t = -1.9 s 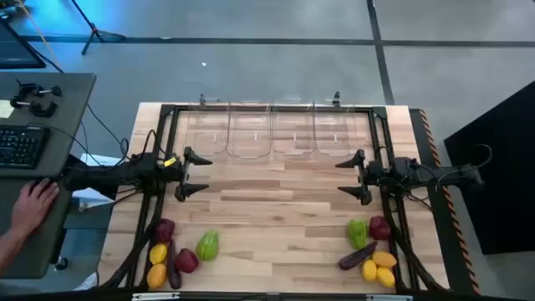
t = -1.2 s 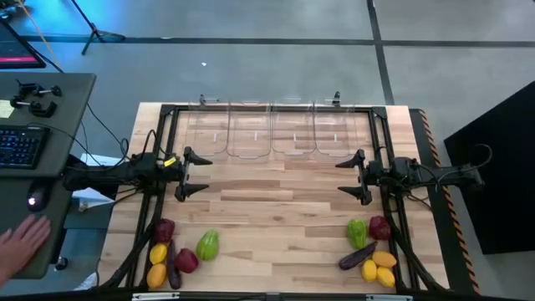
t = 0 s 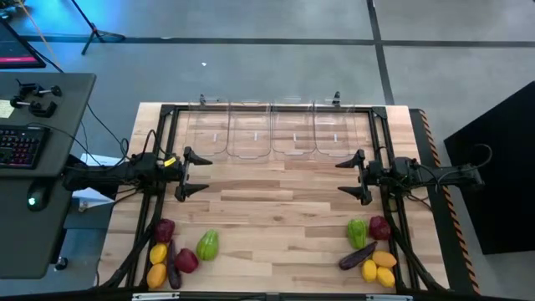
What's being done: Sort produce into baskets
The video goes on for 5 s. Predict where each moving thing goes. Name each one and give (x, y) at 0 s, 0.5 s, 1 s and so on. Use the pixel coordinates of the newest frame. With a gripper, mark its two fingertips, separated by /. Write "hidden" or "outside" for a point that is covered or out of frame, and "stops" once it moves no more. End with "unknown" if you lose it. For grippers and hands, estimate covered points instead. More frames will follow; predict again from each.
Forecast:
green chayote: (207, 245) (207, 245) (207, 245) (207, 245) (207, 245) (207, 245) (207, 245) (207, 245) (207, 245) (208, 245) (210, 218)
robot's left gripper: (213, 165)/(209, 186) (207, 159)/(195, 171) (233, 170)/(226, 190) (203, 208)/(202, 231) (194, 232)/(204, 252) (196, 233)/(206, 253) (196, 234)/(209, 251) (197, 238)/(213, 253) (196, 240)/(213, 253) (197, 239)/(212, 255) (197, 225)/(209, 238)

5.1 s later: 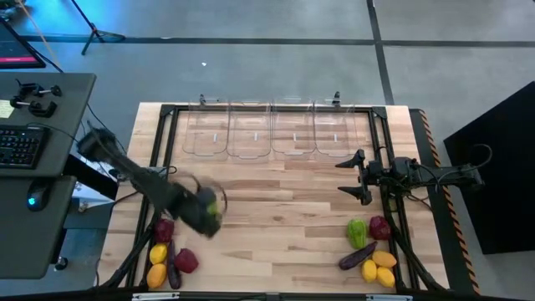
green chayote: (211, 211) (210, 130) (206, 113) (217, 140) stops
robot's left gripper: (204, 210)/(216, 221) (202, 128)/(217, 134) (197, 113)/(213, 120) (198, 116)/(217, 123) (216, 144)/(227, 157) (232, 159)/(233, 178) (232, 151)/(237, 164) (222, 136)/(224, 149) (210, 145)/(211, 158) stops
robot's right gripper: (337, 187)/(335, 167) (337, 187)/(335, 167) (337, 187)/(335, 167) (337, 187)/(335, 167) (337, 187)/(335, 167) (337, 183)/(335, 164) (364, 144)/(353, 138) (325, 150)/(329, 141) (302, 184)/(313, 174) (352, 226)/(371, 217) (349, 228)/(368, 224)

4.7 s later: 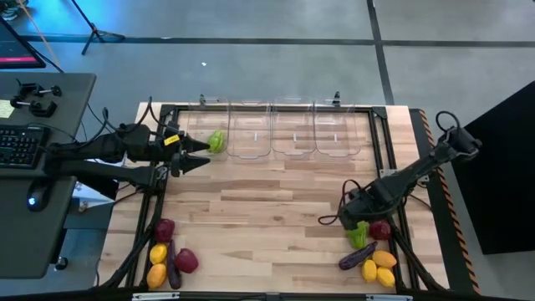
green chayote: (357, 233) (359, 235) (339, 222) (287, 186) (232, 144) (214, 135) (213, 134) (214, 127) stops
robot's left gripper: (211, 147)/(211, 160) (212, 147)/(212, 160) (214, 148)/(214, 159) (212, 127)/(210, 139) (209, 118)/(203, 129) (208, 116)/(203, 127) (209, 116)/(203, 127) (209, 118)/(203, 127) (219, 131)/(217, 141) (220, 192)/(218, 214) (197, 235)/(189, 260)
robot's right gripper: (352, 228)/(371, 222) (346, 229)/(365, 225) (347, 228)/(360, 225) (278, 173)/(286, 169) (221, 130)/(228, 124) (207, 125)/(215, 121) (205, 123)/(214, 120) (221, 95)/(229, 91) (263, 125)/(271, 111) (300, 152)/(307, 142) (303, 154)/(309, 143)

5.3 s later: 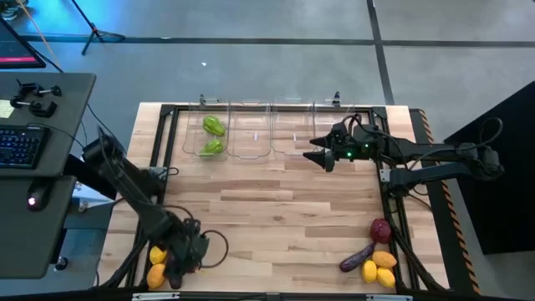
red onion: (186, 261) hidden hidden hidden hidden hidden hidden (218, 179) (228, 165) (240, 148) (251, 133)
robot's left gripper: (194, 245)/(186, 270) (194, 245)/(187, 270) (200, 243)/(194, 268) (198, 245)/(191, 269) (193, 250)/(181, 274) (195, 249)/(183, 272) (196, 248)/(187, 267) (214, 188)/(216, 205) (246, 108)/(257, 121) (247, 103)/(259, 114) (245, 99)/(260, 114)
robot's right gripper: (303, 154)/(309, 142) (304, 155)/(310, 143) (304, 151)/(312, 140) (305, 152)/(313, 141) (305, 154)/(314, 142) (305, 154)/(314, 143) (305, 154)/(314, 143) (305, 142)/(315, 132) (306, 132)/(316, 125) (305, 138)/(314, 130) (305, 138)/(315, 130)

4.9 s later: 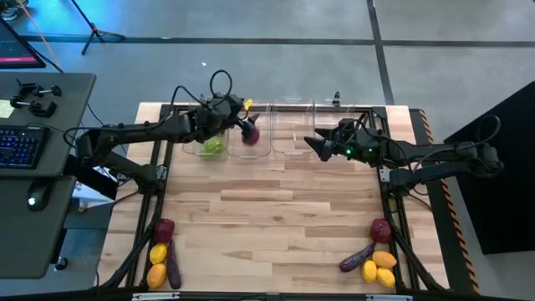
red onion: (380, 231) (380, 231) (380, 231) (380, 231) (380, 231) (379, 233) (367, 224) (323, 189) (272, 143) (266, 132) (255, 139)
robot's left gripper: (245, 100)/(259, 114) (258, 131)/(264, 149) (254, 147)/(260, 163) (254, 150)/(259, 166) (254, 149)/(259, 166) (254, 148)/(259, 165) (255, 149)/(260, 165) (225, 106)/(231, 124) stops
robot's right gripper: (305, 138)/(315, 130) (303, 158)/(308, 151) (312, 201)/(318, 194) (361, 227)/(380, 221) (370, 230)/(392, 225) (366, 236)/(387, 229) (369, 238)/(384, 231) (308, 187)/(321, 182) (259, 137)/(268, 132) (259, 131)/(269, 131) (255, 135)/(267, 130)

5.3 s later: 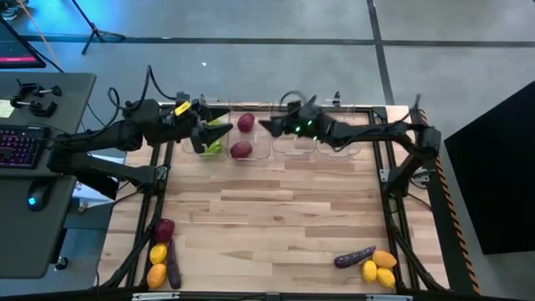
robot's left gripper: (230, 110)/(233, 125) (227, 177)/(236, 191) (174, 209)/(186, 226) (152, 218)/(169, 232) (155, 222)/(172, 235) (170, 219)/(188, 229) (179, 217)/(189, 234) (176, 221)/(176, 243) (176, 221)/(174, 243) (176, 226)/(171, 248) (179, 219)/(175, 240)
robot's right gripper: (259, 120)/(270, 117) (287, 119)/(295, 109) (293, 137)/(305, 125) (293, 137)/(305, 125) (293, 137)/(306, 125) (294, 136)/(307, 123) stops

